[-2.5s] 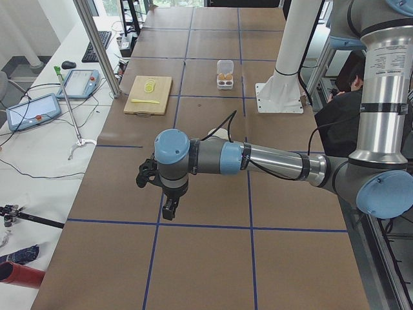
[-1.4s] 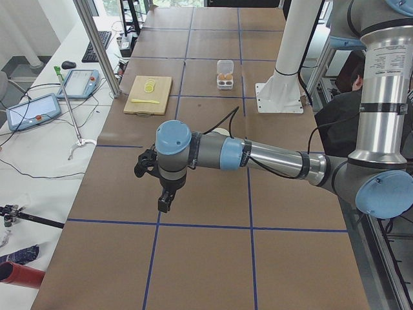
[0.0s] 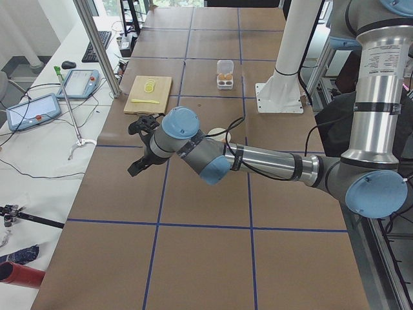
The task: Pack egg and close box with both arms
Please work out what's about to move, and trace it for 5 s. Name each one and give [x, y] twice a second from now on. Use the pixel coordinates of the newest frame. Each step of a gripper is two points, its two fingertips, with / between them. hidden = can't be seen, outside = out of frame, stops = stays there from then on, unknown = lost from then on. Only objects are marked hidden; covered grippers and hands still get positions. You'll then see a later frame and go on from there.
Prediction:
robot's left gripper: [136, 172]/[156, 159] [164, 142]/[178, 127] [191, 124]/[199, 109] [210, 127]/[211, 113] [219, 133]/[217, 122] [222, 139]/[219, 129] [223, 142]/[220, 132] stops

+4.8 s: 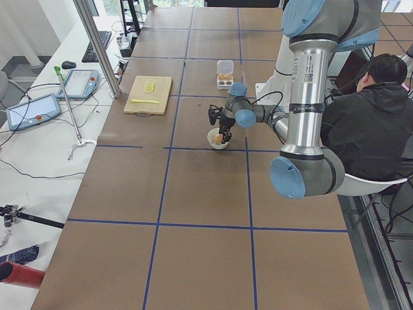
brown egg: [217, 138] [217, 138] [217, 139] [215, 133] [212, 126] [207, 104] [206, 87] [208, 77] [218, 72] [220, 75] [221, 78]
robot's left gripper: [223, 144]/[221, 134] [222, 144]/[220, 135] [221, 144]/[220, 136] [220, 142]/[219, 136] [215, 132]/[216, 126] [209, 109]/[212, 102] [202, 90]/[208, 85] [204, 81]/[212, 79] [216, 75]/[223, 75] [220, 76]/[227, 75] [220, 75]/[227, 75]

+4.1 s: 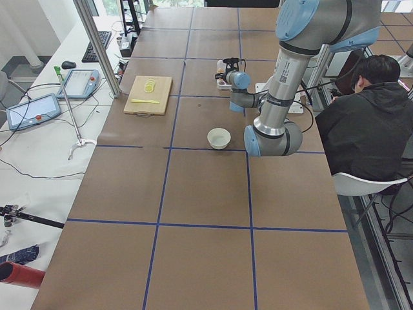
brown egg: [220, 72] [221, 75] [221, 79] [221, 81] [221, 81] [221, 81] hidden [221, 81] stops
robot's left gripper: [218, 75]/[224, 74] [220, 76]/[227, 75] [220, 75]/[227, 75] [219, 75]/[228, 74] [217, 75]/[230, 73] [213, 71]/[226, 69] [203, 73]/[217, 68] [173, 88]/[186, 80] [157, 134]/[168, 124] [157, 195]/[164, 177] [181, 217]/[186, 194]

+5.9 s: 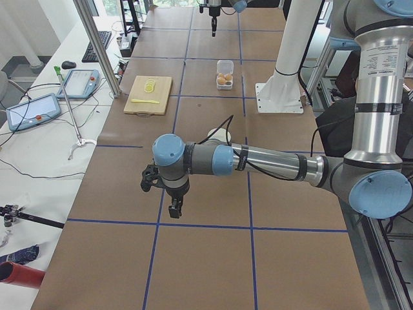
robot's left gripper: [179, 214]/[185, 192] [178, 213]/[184, 191] [177, 212]/[183, 190] [176, 212]/[183, 190] [175, 212]/[182, 190] [175, 213]/[182, 191] [172, 213]/[179, 191] [172, 210]/[179, 189] [172, 212]/[180, 190] [180, 220]/[186, 197] [185, 222]/[190, 199]
robot's right gripper: [214, 37]/[214, 36] [218, 57]/[218, 56] [222, 66]/[222, 65] [218, 63]/[218, 62] [208, 49]/[208, 48] [202, 24]/[202, 23] [204, 8]/[204, 6] [208, 7]/[207, 1] stops

